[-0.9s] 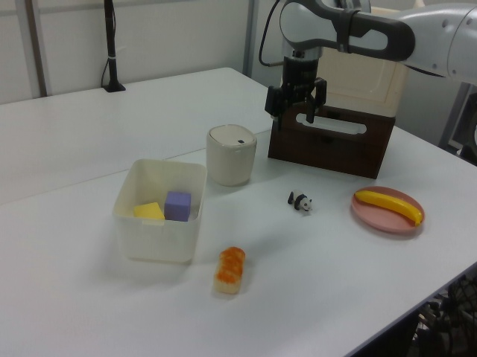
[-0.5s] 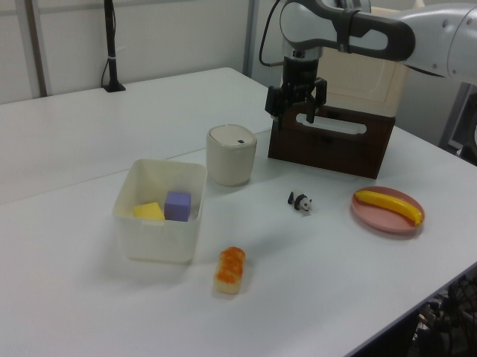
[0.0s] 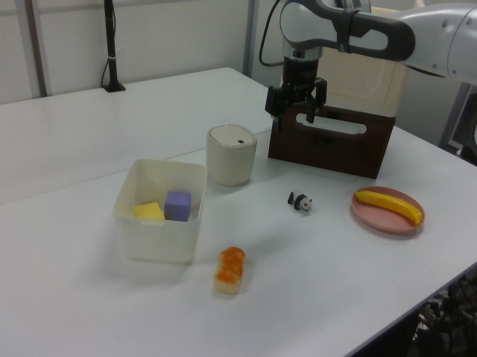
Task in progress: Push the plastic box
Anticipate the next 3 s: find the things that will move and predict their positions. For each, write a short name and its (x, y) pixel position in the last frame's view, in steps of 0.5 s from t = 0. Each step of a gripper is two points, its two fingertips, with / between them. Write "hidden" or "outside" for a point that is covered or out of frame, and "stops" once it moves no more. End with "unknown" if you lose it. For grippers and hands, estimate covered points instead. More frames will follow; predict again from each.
translucent plastic box: (160, 210) (160, 210) (160, 210) (160, 210) (153, 210) (130, 209) (130, 209)
purple cube: (177, 206) (177, 206) (177, 206) (177, 206) (172, 206) (150, 205) (150, 205)
yellow cube: (149, 216) (149, 216) (149, 216) (149, 216) (142, 216) (120, 215) (120, 215)
gripper: (310, 123)/(280, 129) (308, 122)/(280, 130) (279, 136)/(266, 150) (231, 184)/(225, 205) (205, 202)/(201, 224) (182, 191)/(176, 215) (256, 145)/(233, 160)

